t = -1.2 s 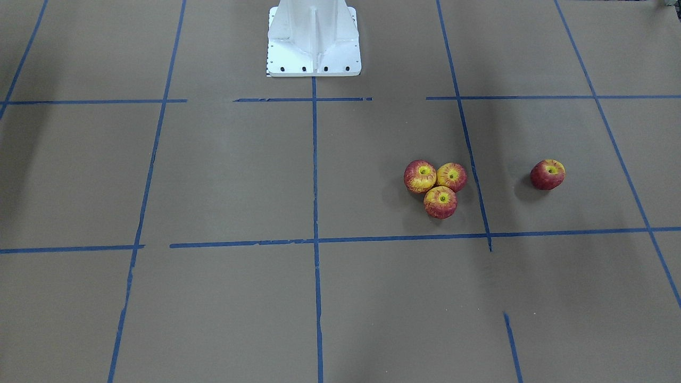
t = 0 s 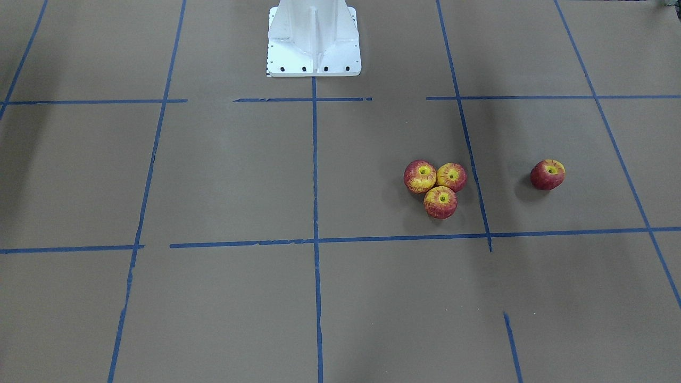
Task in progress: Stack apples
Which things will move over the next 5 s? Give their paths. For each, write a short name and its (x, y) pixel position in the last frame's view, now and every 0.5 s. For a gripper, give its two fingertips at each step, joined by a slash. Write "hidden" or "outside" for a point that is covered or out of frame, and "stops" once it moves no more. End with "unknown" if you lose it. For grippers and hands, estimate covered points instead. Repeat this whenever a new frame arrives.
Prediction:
red apple: (547, 174) (547, 174) (547, 174) (547, 174) (547, 174) (547, 174) (540, 171) (528, 166) (476, 164) (461, 167) (447, 170)
robot's left gripper: outside (658, 159)/(624, 161) (594, 172)/(562, 179) (568, 175)/(536, 182) (570, 175)/(537, 182) (566, 175)/(533, 182) (556, 176)/(531, 181) (531, 165)/(507, 169) (478, 165)/(453, 171) (457, 168)/(432, 174) (458, 172)/(433, 178)

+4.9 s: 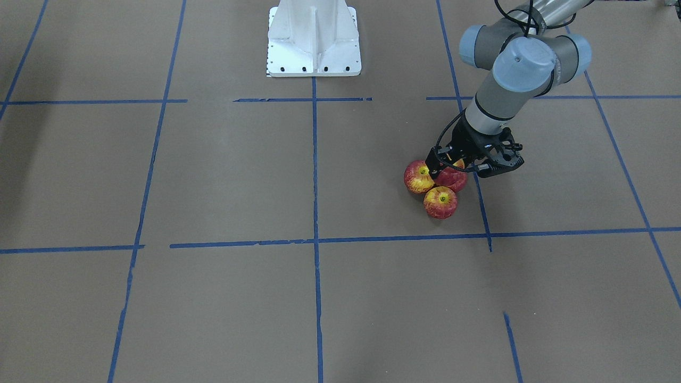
robot's left gripper: (458, 171)/(433, 177) (455, 174)/(430, 180) (457, 172)/(426, 180) (482, 161)/(446, 169) (579, 154)/(537, 157) outside outside outside stops

